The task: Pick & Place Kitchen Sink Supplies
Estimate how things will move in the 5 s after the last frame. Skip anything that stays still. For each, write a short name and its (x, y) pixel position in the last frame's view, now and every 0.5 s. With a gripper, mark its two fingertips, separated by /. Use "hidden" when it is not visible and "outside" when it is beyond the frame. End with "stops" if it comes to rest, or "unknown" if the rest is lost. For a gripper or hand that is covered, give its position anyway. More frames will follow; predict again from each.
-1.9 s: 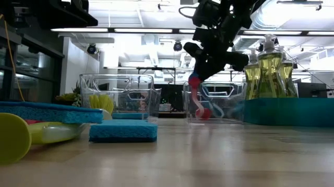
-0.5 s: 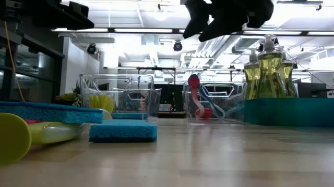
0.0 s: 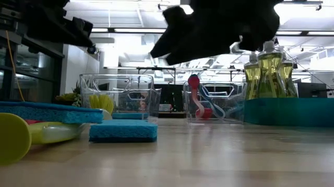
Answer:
robot's left gripper: (90, 34)/(78, 31) (83, 34)/(68, 30) (77, 15)/(60, 13) (75, 8)/(59, 8) (73, 6)/(55, 7) (72, 8)/(55, 10) (70, 7)/(52, 9) (70, 7)/(51, 9) (70, 8)/(51, 9) (69, 8)/(51, 9) (70, 5)/(52, 7)
robot's right gripper: (167, 61)/(153, 55) (209, 90)/(197, 94) outside outside outside outside outside outside outside outside outside

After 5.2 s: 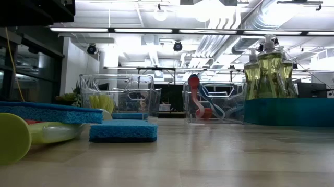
blue sponge: hidden (324, 86) (280, 63) (226, 35) (177, 11) (151, 6) (142, 11) (137, 11) (136, 10) (135, 9) (138, 13)
robot's left gripper: (70, 6)/(52, 7) (76, 4)/(60, 5) outside outside outside outside outside outside outside outside outside
robot's right gripper: outside outside (299, 44)/(299, 44) (252, 27)/(252, 27) (176, 6)/(176, 6) outside outside (139, 0)/(139, 0) outside outside outside

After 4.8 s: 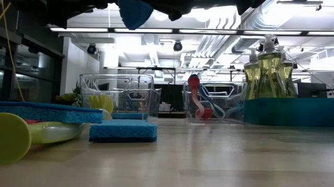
blue sponge: (136, 9) (142, 20) (138, 45) (133, 70) (129, 95) (135, 98) (135, 100) (133, 107) (130, 117) stops
robot's left gripper: outside outside (147, 18)/(147, 18) (143, 50)/(143, 50) (139, 76)/(139, 76) (140, 76)/(140, 74) (143, 70)/(142, 67) (144, 45)/(141, 40) (130, 42)/(121, 37) (75, 63)/(56, 57) (75, 78)/(21, 58)
robot's right gripper: outside outside outside outside/(190, 2) (209, 14)/(212, 16) (244, 10)/(245, 15) outside/(272, 6) (281, 20)/(275, 30) (286, 32)/(276, 44) (289, 33)/(278, 47) (292, 32)/(279, 46)

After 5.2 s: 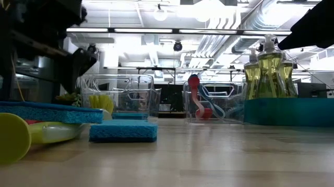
blue sponge: (48, 113) (48, 113) (48, 113) (48, 113) (49, 113) (53, 113) (56, 114) (61, 114) (62, 113) (56, 111) (53, 73)
lime green dish brush: (50, 131) (50, 131) (50, 131) (50, 131) (50, 131) (50, 131) (50, 131) (50, 131) (47, 130) (44, 130) (42, 127)
robot's left gripper: (68, 81)/(3, 61) (80, 71)/(22, 68) (76, 81)/(13, 81) (75, 82)/(13, 85) (65, 93)/outside (75, 91)/(10, 95) (72, 109)/(6, 121) (63, 111)/(20, 118) (53, 112)/(32, 116) (36, 114)/(30, 114) (38, 77)/(34, 77)
robot's right gripper: (292, 32)/(280, 47) (297, 30)/(283, 47) (301, 30)/(286, 48) stops

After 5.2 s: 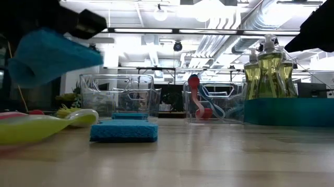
blue sponge: (52, 57) (77, 41) (110, 38) (124, 57) (130, 69) (136, 76) (131, 91) (126, 100) (124, 103) (120, 110) (120, 112)
robot's left gripper: (46, 61)/(42, 61) (72, 42)/(69, 42) (104, 37)/(102, 38) (123, 55)/(122, 55) (125, 63)/(124, 64) (130, 71)/(129, 71) (128, 85)/(128, 85) (119, 95)/(117, 95) (121, 95)/(115, 96) (123, 92)/(110, 91) (125, 89)/(111, 87)
robot's right gripper: (303, 29)/(287, 49) (302, 30)/(287, 49) (300, 30)/(285, 48) (299, 30)/(284, 48) (297, 30)/(283, 47) (297, 30)/(283, 47) (297, 30)/(283, 47) (297, 30)/(283, 47) (298, 29)/(283, 47) (302, 29)/(286, 48) (296, 27)/(284, 48)

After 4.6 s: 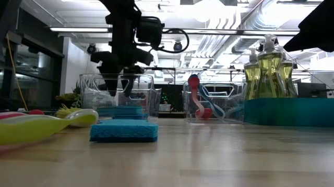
robot's left gripper: (126, 90)/(113, 89) (125, 89)/(111, 87) (130, 89)/(114, 86) (124, 90)/(104, 86) (134, 74)/(117, 71) (143, 42)/(122, 38) (126, 17)/(91, 16) (102, 12)/(67, 9) outside outside outside
robot's right gripper: (301, 29)/(286, 49) (293, 27)/(282, 47) (297, 27)/(283, 47) (298, 28)/(283, 46) (295, 33)/(279, 48) (274, 47)/(263, 59) (257, 19)/(242, 37) outside/(199, 9) (188, 35)/(174, 48) (142, 68)/(159, 87) (132, 88)/(153, 102)

